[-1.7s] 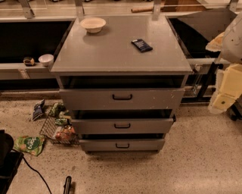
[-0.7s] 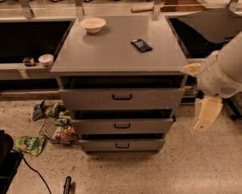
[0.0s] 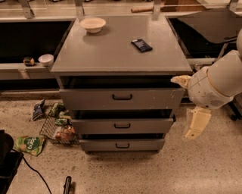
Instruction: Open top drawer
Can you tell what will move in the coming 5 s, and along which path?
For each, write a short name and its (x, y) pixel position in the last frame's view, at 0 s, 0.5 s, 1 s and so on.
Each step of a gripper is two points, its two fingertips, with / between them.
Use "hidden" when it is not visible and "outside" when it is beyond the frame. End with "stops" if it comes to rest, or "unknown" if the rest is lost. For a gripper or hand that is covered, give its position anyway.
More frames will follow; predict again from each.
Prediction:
robot gripper: (171, 80)/(186, 139) (160, 86)/(179, 142) (150, 94)/(170, 143) (150, 97)/(168, 143) (151, 95)/(168, 138) (152, 89)/(169, 130) (153, 85)/(168, 124) (154, 84)/(166, 121) (153, 86)/(163, 122) (152, 86)/(160, 117) (153, 88)/(156, 109)

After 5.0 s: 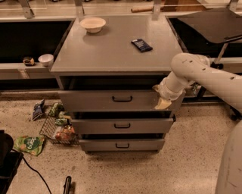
gray top drawer: (122, 95) (122, 98) (122, 100) (122, 99) (122, 99) (122, 99) (122, 99) (122, 99) (122, 101) (122, 105) (123, 109)
robot gripper: (153, 88)/(156, 109) (154, 95)/(157, 109) (156, 102)/(158, 110) (156, 101)/(157, 108) (155, 99)/(158, 111) (153, 95)/(161, 117) (150, 93)/(164, 123) (148, 94)/(165, 127) (151, 103)/(163, 127) (155, 110)/(163, 127) (158, 118)/(163, 127)

